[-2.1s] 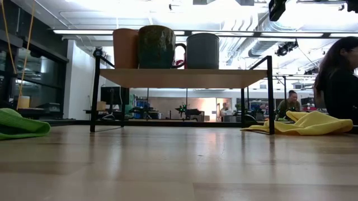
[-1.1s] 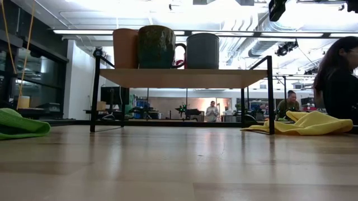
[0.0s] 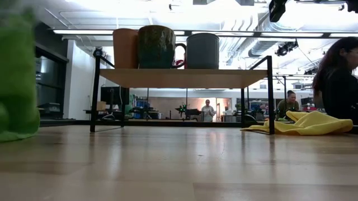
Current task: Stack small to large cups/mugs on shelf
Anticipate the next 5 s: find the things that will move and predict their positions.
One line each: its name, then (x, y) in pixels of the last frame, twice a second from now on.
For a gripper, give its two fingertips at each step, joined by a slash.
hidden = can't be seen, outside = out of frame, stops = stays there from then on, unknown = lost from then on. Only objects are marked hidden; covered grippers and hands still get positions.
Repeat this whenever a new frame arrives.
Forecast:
clear glass mug: (7, 6) (6, 50) (13, 58) (33, 66) (37, 99) (40, 105) stops
green cloth: (17, 81) (19, 110) (19, 114) (23, 109) (27, 114) (31, 114) (31, 115) (29, 116) (23, 119) (18, 121) (16, 120)
robot's left gripper: outside (33, 56)/(33, 56) outside (64, 60)/(64, 60) (63, 100)/(63, 100) (67, 101)/(63, 99) (65, 86)/(54, 80) (46, 65)/(38, 61) (4, 101)/(4, 101) outside (2, 95)/(2, 95)

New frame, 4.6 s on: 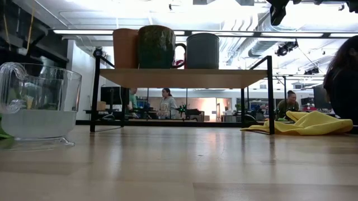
clear glass mug: (39, 106) (39, 106) (39, 106) (39, 106) (39, 106) (39, 106) (44, 77) (49, 47) (152, 20) (219, 38) (253, 66)
robot's left gripper: outside (17, 76)/(17, 76) (50, 49)/(42, 37) (69, 87)/(64, 76) (58, 96)/(51, 91) (55, 108)/(48, 104) (54, 104)/(53, 104) (69, 64)/(69, 64) (140, 32)/(140, 32) (206, 39)/(206, 39) (235, 78)/(235, 78)

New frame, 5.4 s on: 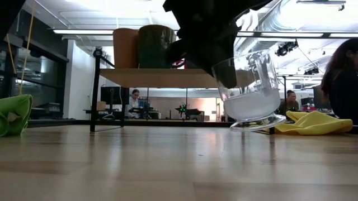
clear glass mug: (248, 91) (240, 103) (236, 110) (239, 112) (237, 113) (237, 113) (237, 113) (237, 113) (237, 113) (237, 113) (272, 104)
robot's left gripper: (232, 91)/(232, 91) (223, 99)/(223, 99) (221, 101)/(225, 101) (201, 86)/(213, 85) (185, 4)/outside outside outside outside outside outside outside
robot's right gripper: outside outside outside outside outside outside outside (238, 34)/(240, 41) (236, 84)/(248, 90) (239, 97)/(249, 100) (260, 100)/(260, 100)

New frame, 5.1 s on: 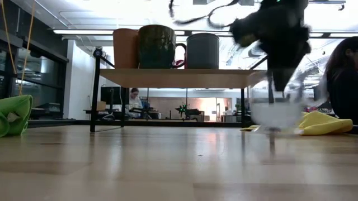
clear glass mug: (281, 102) (309, 38) (290, 8) (260, 21) (245, 48) (239, 52) (238, 54) stops
robot's right gripper: (271, 93)/(271, 93) (325, 39)/(325, 39) (306, 5)/(306, 5) (261, 13)/(261, 13) (250, 42)/(250, 42) (246, 47)/(246, 47) (246, 48)/(246, 48) (244, 47)/(246, 48) (246, 45)/(248, 45) (265, 8)/(267, 9) outside

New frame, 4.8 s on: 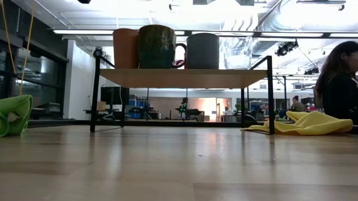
robot's left gripper: outside outside outside outside outside outside outside outside outside outside (86, 20)/(86, 20)
robot's right gripper: outside outside outside outside outside (286, 7)/(286, 7) (277, 47)/(277, 47) (280, 50)/(280, 50) stops

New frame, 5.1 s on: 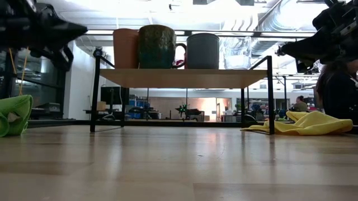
robot's left gripper: (87, 26)/(87, 26) (87, 42)/(87, 42) (87, 39)/(86, 38) stops

